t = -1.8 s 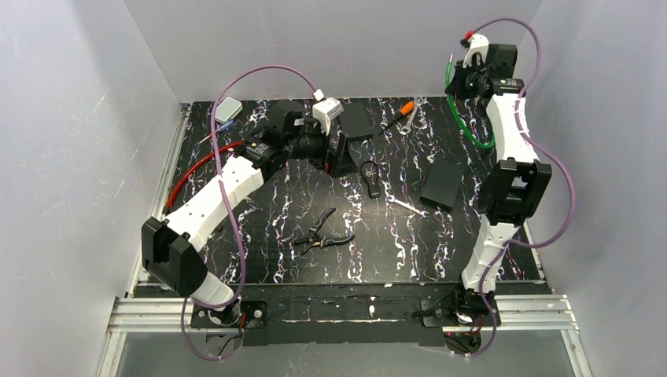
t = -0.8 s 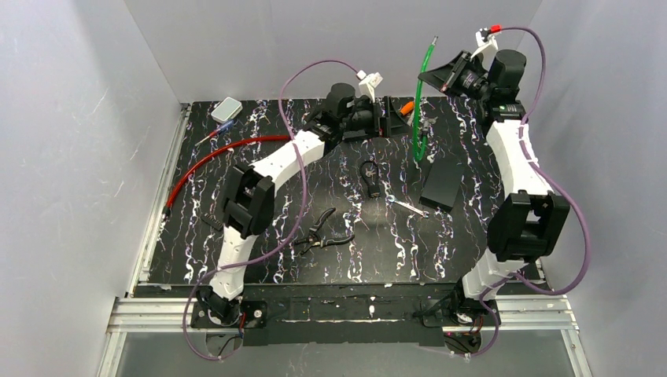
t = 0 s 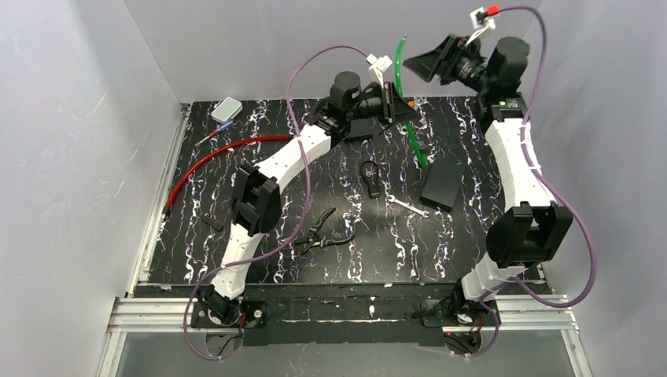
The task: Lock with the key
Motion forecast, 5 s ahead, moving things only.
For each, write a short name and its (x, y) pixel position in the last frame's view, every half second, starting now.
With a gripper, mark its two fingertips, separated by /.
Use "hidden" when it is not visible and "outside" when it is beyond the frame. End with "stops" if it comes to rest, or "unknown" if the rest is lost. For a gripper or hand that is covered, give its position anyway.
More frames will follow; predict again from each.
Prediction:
green cable lock: (410, 106) (352, 57) (342, 99) (330, 111) (323, 76) (323, 103) (316, 122) (300, 160) (302, 155) (294, 143) (295, 140)
small metal key: hidden (363, 98) (345, 140) (327, 150) (323, 123) (316, 148) (311, 174) (315, 200) (336, 181) (322, 167) (325, 165)
robot's left gripper: (420, 116)/(421, 116) (364, 47)/(365, 46) (324, 62)/(324, 59) (306, 80)/(306, 77) (273, 128)/(288, 112) (250, 122)/(274, 153) (266, 130)/(285, 155) (277, 133)/(288, 150) (289, 141)/(291, 142) (282, 125)/(284, 125) (281, 122)/(284, 122)
robot's right gripper: (407, 60)/(422, 60) (437, 65)/(457, 57) (360, 128)/(380, 112) (350, 124)/(351, 123) (360, 86)/(363, 84) (357, 99)/(359, 96) (349, 122)/(350, 120) (336, 150)/(336, 147) (328, 145)/(335, 128) (323, 131)/(337, 119) (325, 128)/(336, 119)

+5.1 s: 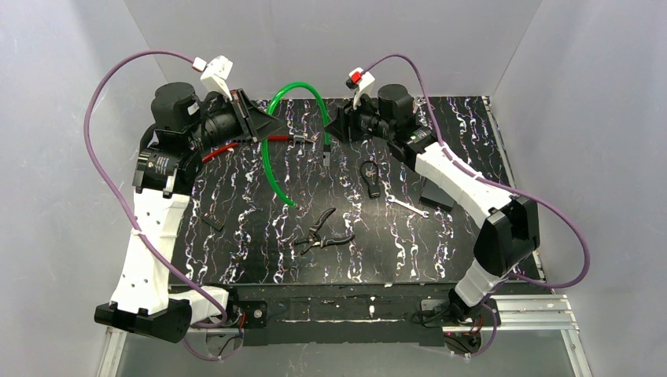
green cable lock: (295, 140) (299, 137) (303, 142) (313, 119) (316, 112) (319, 106) (323, 99) (325, 99) (330, 101) (333, 103) (337, 104)
small metal key: (326, 166) (337, 155) (329, 157) (331, 146) (328, 152) (325, 159) (323, 164) (323, 164) (320, 168) stops
robot's left gripper: (282, 122)/(284, 122) (282, 120)/(284, 120) (286, 136)/(291, 136) (287, 164)/(298, 166) (299, 161)/(301, 162) (312, 129)/(314, 131) (309, 125)/(311, 126) (312, 124)/(314, 126) (319, 125)/(321, 127) (322, 137)/(324, 139) (321, 142)/(328, 147)
robot's right gripper: (326, 127)/(336, 120) (325, 129)/(328, 126) (321, 131)/(323, 130) (329, 113)/(331, 113) (326, 116)/(328, 116) (324, 126)/(325, 126) (323, 126)/(324, 126) (322, 126)/(323, 127) (318, 130)/(319, 130) (321, 136)/(322, 137) (320, 131)/(320, 132)

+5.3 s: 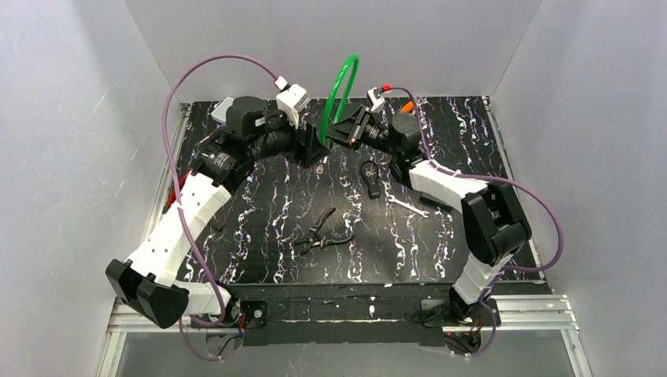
robot's left gripper: (314, 138)/(330, 150) (304, 154)/(323, 169) (288, 175)/(304, 193) (318, 167)/(330, 183) (322, 167)/(325, 169) (322, 168)/(323, 169) (326, 172)/(327, 172) (328, 176)/(329, 176) (324, 176)/(334, 178) (321, 169)/(330, 171) (326, 170)/(327, 170)

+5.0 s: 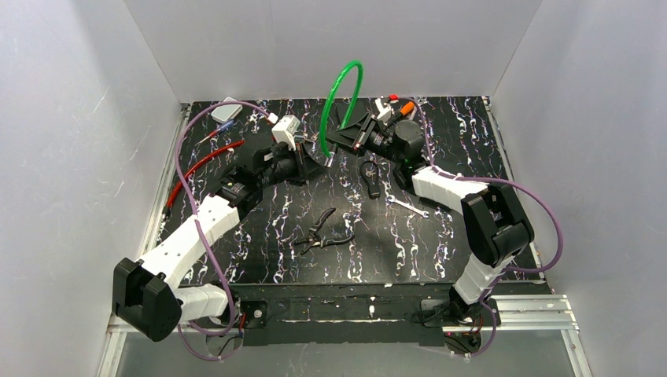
small metal key: (325, 171) (323, 176) (326, 178) (329, 172) (328, 172) (326, 173) (326, 175) (326, 178) (326, 178) (326, 182) (324, 201)
robot's left gripper: (326, 170)/(327, 170) (324, 176)/(325, 176) (324, 182)/(325, 182) (320, 180)/(335, 187) (321, 143)/(337, 152) (324, 137)/(327, 139) (319, 149)/(329, 154) (317, 173)/(327, 178) (322, 175)/(328, 178) (325, 181)/(325, 182) (324, 191)/(325, 191)
robot's right gripper: (327, 135)/(327, 136) (326, 139)/(327, 140) (325, 144)/(326, 146) (335, 134)/(336, 136) (329, 138)/(330, 140) (328, 139)/(329, 141) (327, 141)/(328, 142) (328, 144)/(329, 145) (328, 144)/(329, 145) (329, 148)/(330, 149) (329, 154)/(330, 156)

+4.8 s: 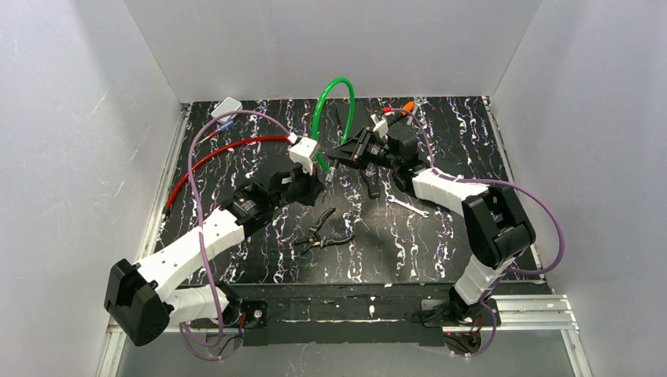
green cable lock: (333, 127) (353, 110) (366, 101) (376, 100) (363, 123) (333, 158) (323, 170) (318, 175) stops
small metal key: (325, 188) (322, 220) (328, 210) (333, 184) (313, 168) (279, 159) (273, 158) (276, 159) (289, 163) (303, 167) (315, 170)
robot's left gripper: (324, 187)/(325, 187) (322, 207)/(323, 207) (321, 221)/(322, 221) (339, 183)/(339, 183) (290, 152)/(291, 152) (276, 153)/(277, 152) (274, 157)/(275, 157) (278, 158)/(278, 157) (301, 161)/(302, 161) (307, 159)/(316, 160) (273, 145)/(292, 151)
robot's right gripper: (329, 152)/(330, 153) (337, 145)/(338, 146) (351, 128)/(352, 130) (375, 117)/(376, 118) (361, 155)/(363, 156) (348, 182)/(351, 183) (345, 186)/(348, 187) (339, 185)/(353, 188) (342, 160)/(365, 164) (355, 152)/(375, 151) (353, 153)/(372, 149)

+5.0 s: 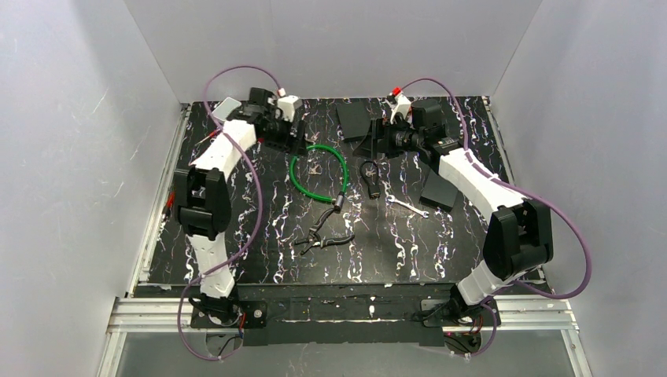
red cable lock: (231, 164) (231, 164) (231, 164) (232, 164) (233, 164) (233, 164) (226, 150) (200, 124) (193, 153) (200, 190) (200, 194)
robot's left gripper: (285, 148)/(304, 154) (212, 148)/(231, 152) (199, 161)/(216, 164) (196, 162)/(212, 166) (200, 168)/(212, 171) (198, 169)/(204, 171) (195, 160)/(196, 160) (168, 99)/(170, 100) (171, 81)/(172, 82) (182, 140)/(206, 150) (185, 151)/(203, 158)
robot's right gripper: (354, 152)/(373, 149) (352, 154)/(370, 150) (351, 156)/(368, 152) (351, 157)/(367, 153) (351, 157)/(367, 153) (350, 157)/(367, 154) (350, 159)/(367, 155) (352, 147)/(369, 139) (329, 137)/(345, 123) (324, 149)/(340, 135) (330, 160)/(345, 145)

